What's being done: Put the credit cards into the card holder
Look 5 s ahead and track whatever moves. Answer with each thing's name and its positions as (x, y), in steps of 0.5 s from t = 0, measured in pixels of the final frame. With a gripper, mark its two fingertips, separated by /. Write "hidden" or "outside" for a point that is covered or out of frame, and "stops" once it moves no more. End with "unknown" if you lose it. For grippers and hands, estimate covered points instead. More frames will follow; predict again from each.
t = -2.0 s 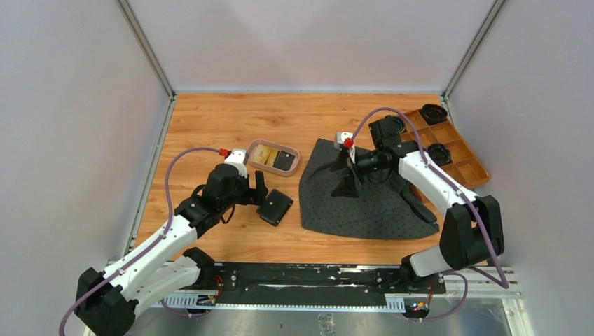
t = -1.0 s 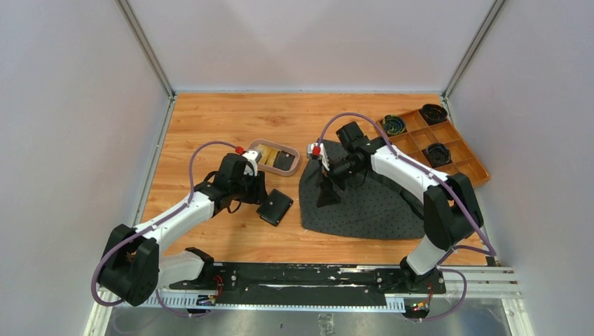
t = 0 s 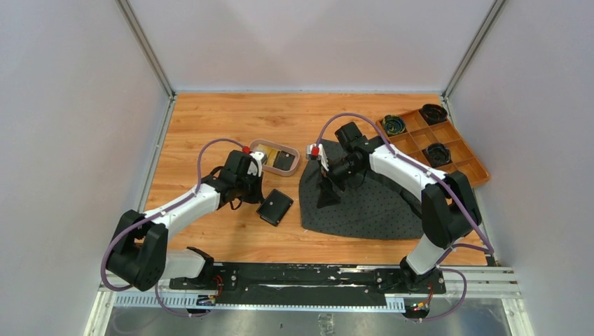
robot's left gripper: (261, 197)/(262, 197) (260, 196)/(263, 197) (260, 196)/(262, 197) (264, 198)/(264, 198) (271, 195)/(271, 196) (275, 201)/(275, 201) (278, 203)/(278, 203) (279, 204)/(279, 204) stops
robot's right gripper: (317, 206)/(317, 189) (317, 205)/(316, 187) (317, 206)/(316, 188) (312, 201)/(313, 190) (286, 192)/(289, 190) (284, 200)/(284, 200) stops

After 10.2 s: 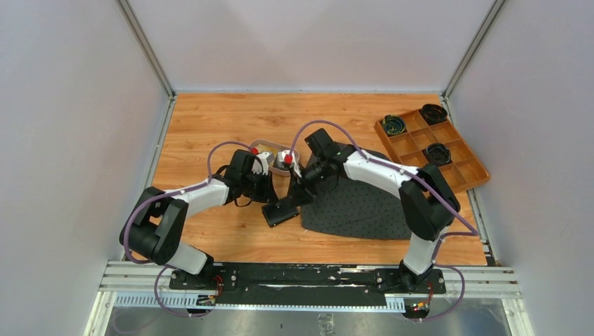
robot's right gripper: (289, 207)/(288, 197) (285, 215)/(280, 205) (288, 214)/(283, 203) (288, 212)/(283, 202) (288, 212)/(282, 202) (288, 212)/(282, 201) (288, 212)/(282, 201) (287, 211)/(282, 201) (287, 211)/(281, 201) (283, 215)/(279, 207) (281, 214)/(276, 206)

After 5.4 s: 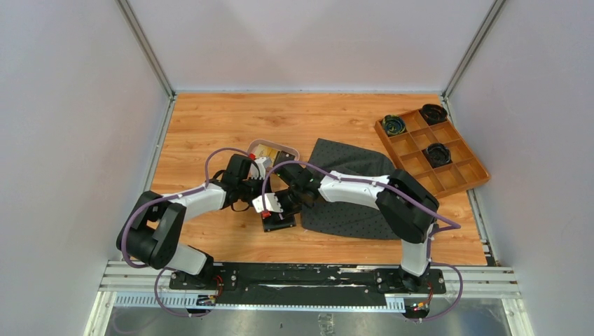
robot's left gripper: (277, 205)/(278, 205) (277, 205)/(278, 205) (277, 205)/(278, 205) (275, 203)/(278, 204) (266, 199)/(271, 199) (265, 210)/(267, 210) (269, 212)/(270, 212) (270, 214)/(271, 214) (270, 214)/(271, 214) (270, 214)/(271, 214) (269, 207)/(271, 207)

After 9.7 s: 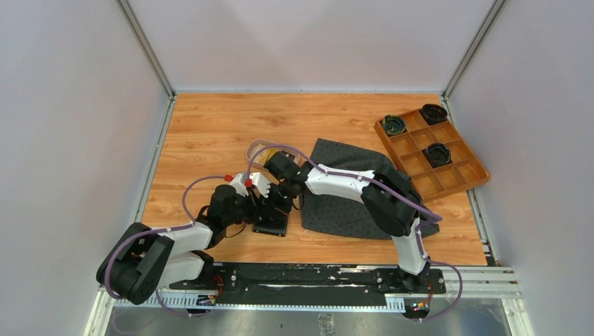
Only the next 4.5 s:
black card holder: (270, 224) (270, 224) (269, 225) (269, 225) (269, 225) (269, 225) (269, 225) (270, 229) (271, 237) (271, 239)
robot's left gripper: (274, 211)/(274, 211) (273, 211)/(273, 211) (272, 212)/(272, 212) (272, 212)/(272, 212) (272, 212)/(272, 212) (273, 212)/(274, 212) (274, 211)/(274, 211) (279, 219)/(279, 218) (278, 223)/(278, 223) (277, 204)/(280, 204)
robot's right gripper: (274, 217)/(274, 217) (273, 218)/(273, 217) (272, 218)/(272, 218) (272, 219)/(272, 219) (272, 220)/(272, 220) (272, 220)/(272, 220) (272, 220)/(272, 220) (277, 211)/(277, 211) (288, 224)/(284, 212) (290, 243)/(284, 232)

